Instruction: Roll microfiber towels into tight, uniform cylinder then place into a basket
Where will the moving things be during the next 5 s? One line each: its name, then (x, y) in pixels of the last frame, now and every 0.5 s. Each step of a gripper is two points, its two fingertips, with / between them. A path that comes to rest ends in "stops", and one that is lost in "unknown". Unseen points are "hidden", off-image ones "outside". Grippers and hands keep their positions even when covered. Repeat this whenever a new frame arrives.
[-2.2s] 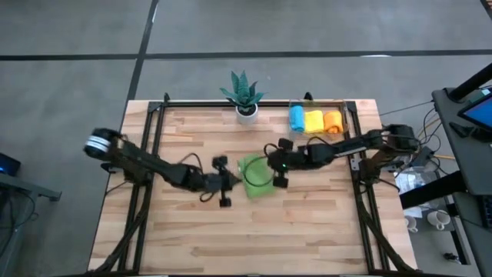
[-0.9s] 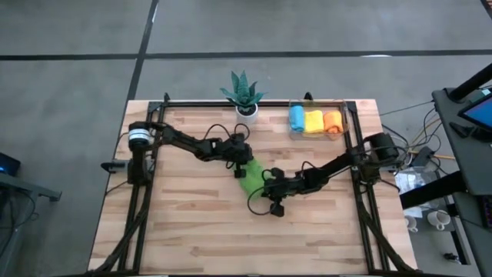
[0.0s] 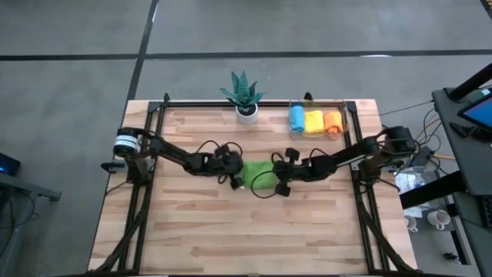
green microfiber towel: (256, 175) (255, 174) (255, 174) (255, 173) (255, 174) (256, 174) (256, 174) (256, 174) (257, 174) (263, 174) (277, 173)
robot's left gripper: (244, 168)/(244, 168) (250, 155)/(250, 155) (262, 164)/(262, 164) (257, 158)/(257, 158) (257, 153)/(257, 153) (255, 173)/(255, 173) (254, 175)/(254, 175) (254, 175)/(254, 175) (254, 175)/(254, 175) (260, 174)/(260, 174) (264, 171)/(264, 171)
robot's right gripper: (274, 171)/(274, 171) (272, 171)/(272, 171) (265, 178)/(265, 178) (267, 180)/(267, 180) (268, 179)/(268, 179) (267, 179)/(267, 179) (273, 173)/(274, 171) (273, 172)/(279, 169) (265, 174)/(272, 171) (275, 169)/(275, 169) (304, 165)/(304, 165)

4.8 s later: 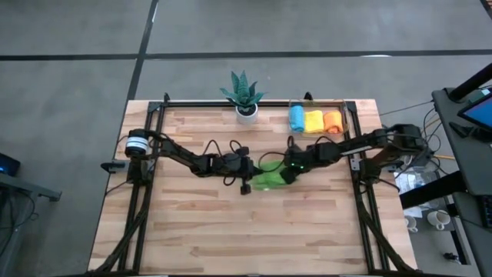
green microfiber towel: (270, 175) (288, 172) (287, 172) stops
robot's left gripper: (263, 172)/(263, 172) (271, 172)/(271, 172) (285, 169)/(285, 169) (288, 169)/(288, 169) (286, 168)/(286, 168) (286, 168)/(286, 168) (283, 169)/(283, 169) stops
robot's right gripper: (288, 169)/(288, 169) (305, 163)/(305, 163) (300, 163)/(300, 163) (294, 166)/(294, 166) (279, 166)/(279, 166) (293, 163)/(293, 163) (301, 161)/(301, 161) (298, 165)/(298, 165) (293, 169)/(298, 165) (289, 172)/(295, 169) (290, 169)/(291, 169)

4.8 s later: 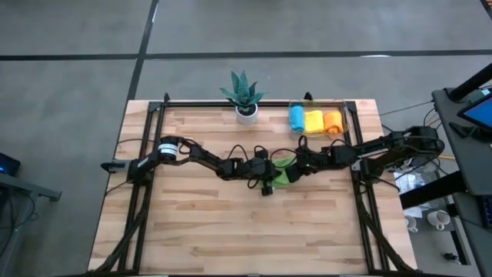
robot's left gripper: (280, 173)/(280, 173) (283, 171)/(283, 171) (283, 171)/(283, 171) (284, 171)/(284, 171) (284, 172)/(284, 172) (284, 172)/(284, 172) (284, 170)/(284, 170) stops
robot's right gripper: (289, 171)/(290, 170) (297, 164)/(297, 164) (298, 164)/(298, 164) (292, 164)/(292, 164) (300, 159)/(300, 159) (294, 160)/(295, 160) (294, 160)/(294, 160) (293, 160)/(293, 160) (289, 164)/(289, 164) (281, 166)/(282, 166) (281, 166)/(281, 166)

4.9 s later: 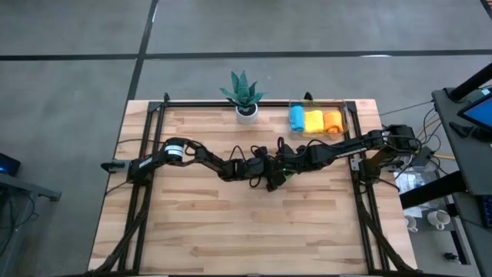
green microfiber towel: (279, 169) (276, 170) (271, 172) (268, 173) (268, 174) (268, 174) (267, 174) (266, 174) (263, 174) stops
robot's left gripper: (284, 166)/(284, 166) (282, 166)/(282, 166) (277, 165)/(277, 165) (258, 167)/(258, 167) (254, 178)/(254, 178) (259, 176)/(259, 176) (260, 174)/(260, 174) (258, 172)/(258, 172) (256, 169)/(256, 169) (255, 165)/(255, 165) (252, 164)/(252, 164)
robot's right gripper: (281, 166)/(281, 166) (280, 166)/(280, 166) (280, 166)/(281, 166) (279, 166)/(279, 166) (278, 167)/(278, 167) (277, 167)/(277, 167) (273, 167)/(273, 167) (270, 171)/(274, 167) (269, 174)/(272, 169) stops

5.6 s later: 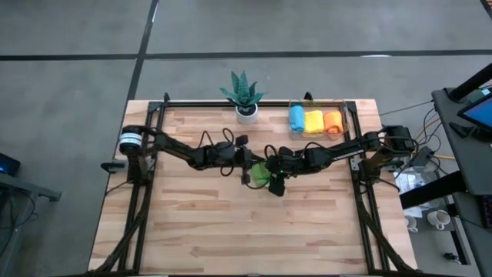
robot's left gripper: (263, 159)/(263, 159) (275, 160)/(275, 160) (269, 164)/(269, 164) (263, 163)/(263, 163) (263, 163)/(263, 163) (263, 163)/(263, 163) (255, 144)/(255, 144) (267, 171)/(267, 171) (266, 165)/(266, 165) stops
robot's right gripper: (267, 179)/(270, 169) (267, 180)/(270, 170) (267, 180)/(270, 170) (270, 179)/(272, 168) (270, 173)/(271, 164) (263, 177)/(263, 176) (263, 181)/(263, 181) stops

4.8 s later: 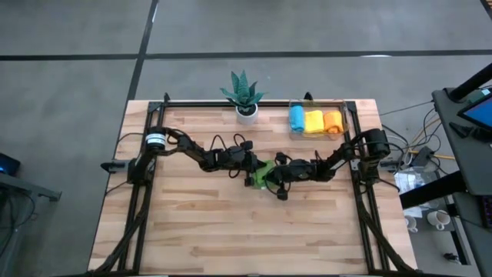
green microfiber towel: (264, 174) (264, 170) (263, 169) (263, 169) (263, 168) (264, 169) (278, 167) (289, 162) (288, 162) stops
robot's left gripper: (265, 162)/(265, 162) (264, 161)/(264, 161) (264, 160)/(264, 160) (264, 160)/(264, 160) (264, 160)/(264, 160) (263, 157)/(263, 157) (262, 154)/(262, 154) (275, 165)/(275, 165) (284, 161)/(284, 161) stops
robot's right gripper: (262, 180)/(262, 180) (263, 185)/(263, 185) (277, 169)/(277, 168) (274, 164)/(280, 160) (266, 169)/(273, 165) (269, 169)/(272, 166) (291, 164)/(291, 163) (296, 160)/(296, 160) (295, 161)/(295, 160) (293, 160)/(294, 160) (289, 161)/(290, 161)

